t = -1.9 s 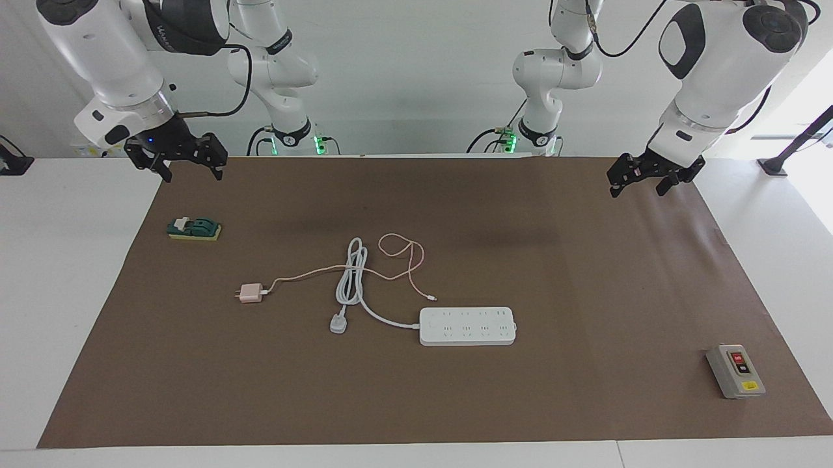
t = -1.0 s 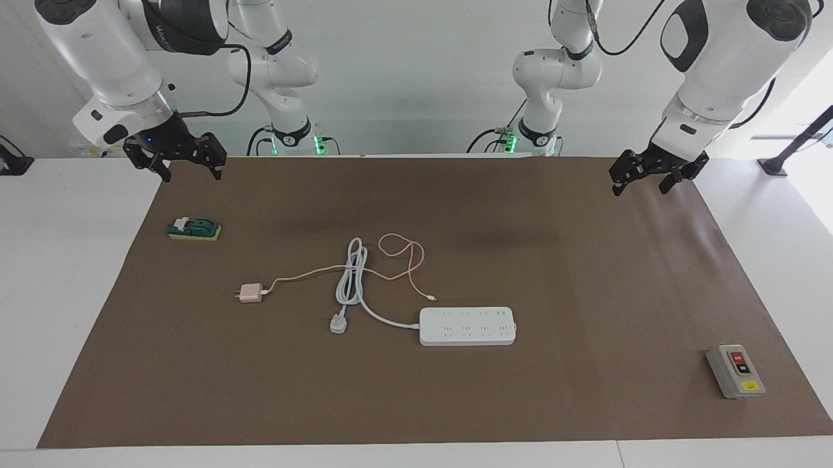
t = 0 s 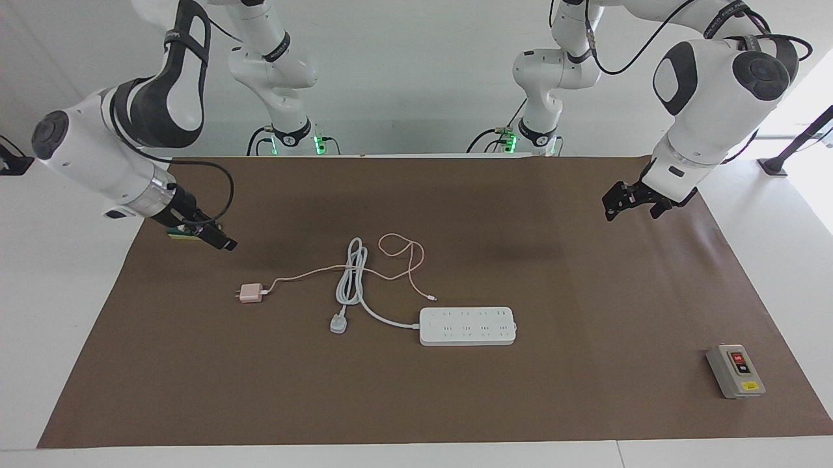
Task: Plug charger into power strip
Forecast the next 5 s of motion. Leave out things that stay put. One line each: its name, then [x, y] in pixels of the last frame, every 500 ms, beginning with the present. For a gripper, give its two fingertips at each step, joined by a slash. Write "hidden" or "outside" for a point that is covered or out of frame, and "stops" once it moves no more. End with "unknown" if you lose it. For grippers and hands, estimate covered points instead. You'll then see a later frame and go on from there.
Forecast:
pink charger with cable: [251, 292] [251, 292] [251, 292] [251, 292] [251, 292] [253, 289] [260, 285] [301, 269] [384, 253] [440, 243] [479, 236]
robot's left gripper: [611, 217]/[653, 214] [606, 221]/[646, 215] [606, 219]/[647, 216] [606, 219]/[648, 216] [606, 219]/[648, 216] [607, 219]/[649, 216] [611, 222]/[653, 218] [603, 223]/[646, 222] [584, 237]/[624, 237] [539, 231]/[570, 241] [531, 242]/[537, 257]
robot's right gripper: [212, 226]/[233, 246] [235, 257]/[241, 285] [243, 269]/[242, 300] [248, 274]/[248, 306] [249, 282]/[249, 311] [251, 286]/[252, 301] [257, 283]/[258, 300] [298, 264]/[300, 283] [382, 245]/[387, 265] [445, 236]/[450, 255] [471, 231]/[476, 248]

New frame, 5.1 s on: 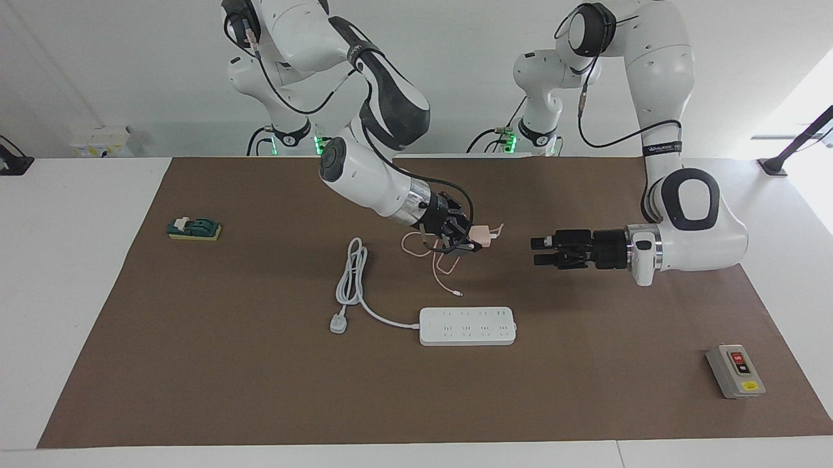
pink charger with cable: [480, 235] [490, 241] [497, 251] [504, 248] [506, 248] [506, 249] [506, 250] [506, 250] [506, 251] [507, 250] [537, 243]
robot's left gripper: [533, 244]/[537, 259] [528, 249]/[520, 264] [527, 234]/[517, 251] [523, 232]/[512, 251] [523, 233]/[513, 253] [516, 237]/[507, 258] [513, 237]/[504, 258] [513, 237]/[505, 259] [507, 244]/[502, 257] [505, 248]/[503, 255] [535, 239]/[535, 244]
robot's right gripper: [472, 230]/[477, 248] [481, 235]/[486, 252] [489, 246]/[494, 264] [498, 241]/[502, 258] [497, 241]/[502, 259] [497, 242]/[502, 259] [496, 243]/[501, 260] [496, 243]/[500, 261] [496, 243]/[500, 261] [497, 242]/[502, 260] [490, 236]/[496, 270]

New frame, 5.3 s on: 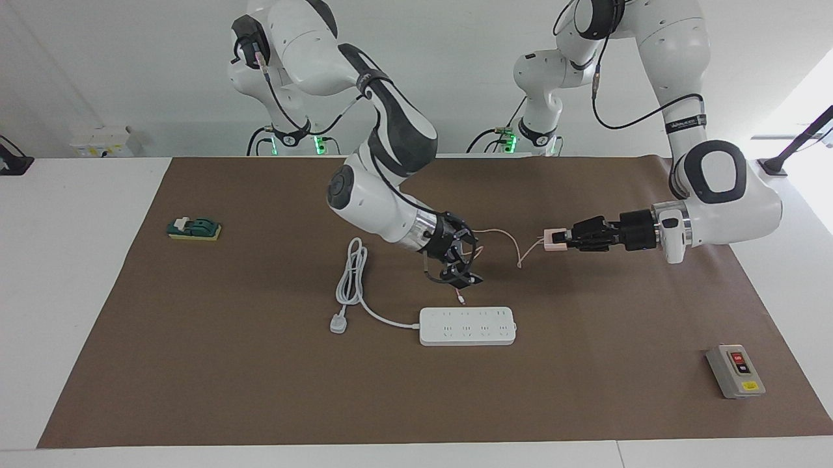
pink charger with cable: [554, 239] [587, 237] [609, 238] [631, 239] [641, 237] [634, 237] [613, 246] [571, 259] [523, 286] [518, 304] [505, 306]
robot's left gripper: [555, 240]/[557, 244] [585, 236]/[593, 240] [596, 235]/[606, 239] [628, 238]/[639, 241] [636, 236]/[648, 237] [632, 236]/[646, 236] [615, 245]/[626, 240] [572, 263]/[578, 253] [527, 295]/[527, 282] [524, 312]/[521, 300] [510, 313]/[508, 301]
robot's right gripper: [473, 244]/[477, 280] [413, 254]/[412, 294] [358, 241]/[357, 282] [316, 234]/[325, 270] [283, 239]/[307, 264] [243, 249]/[281, 260] [202, 240]/[250, 237] [191, 183]/[241, 179] [195, 171]/[242, 167] [193, 180]/[240, 178] [185, 185]/[232, 183]

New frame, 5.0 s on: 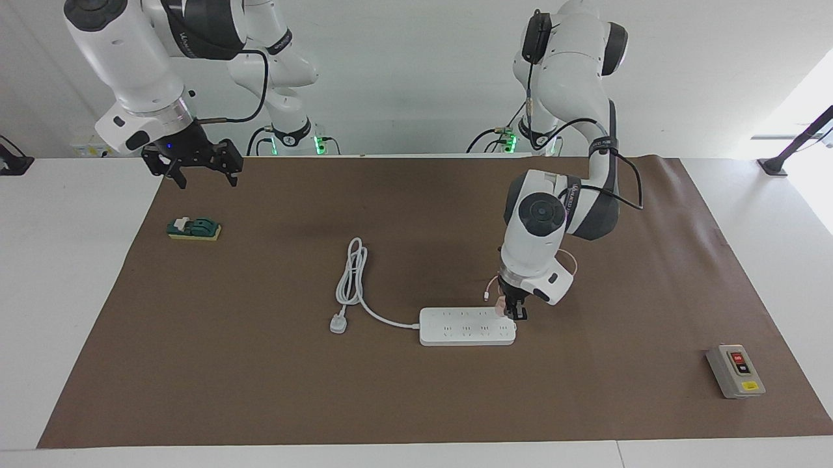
robot's left gripper: [510, 313]/[508, 301] [509, 312]/[506, 301] [509, 313]/[506, 301] [508, 314]/[505, 303] [507, 316]/[505, 305] [507, 316]/[505, 305] [526, 330]/[517, 297] [574, 313]/[574, 277] [641, 279]/[665, 253] [678, 225]/[713, 207] [673, 210]/[709, 193]

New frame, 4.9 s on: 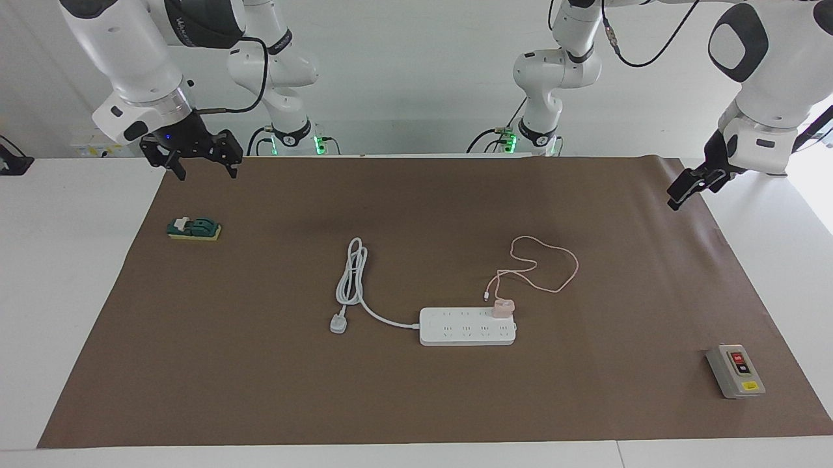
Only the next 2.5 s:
robot's left gripper: [675, 206]/[712, 189] [640, 218]/[679, 207] [625, 205]/[666, 198] [613, 184]/[653, 180] [609, 181]/[650, 180] [607, 179]/[648, 179]

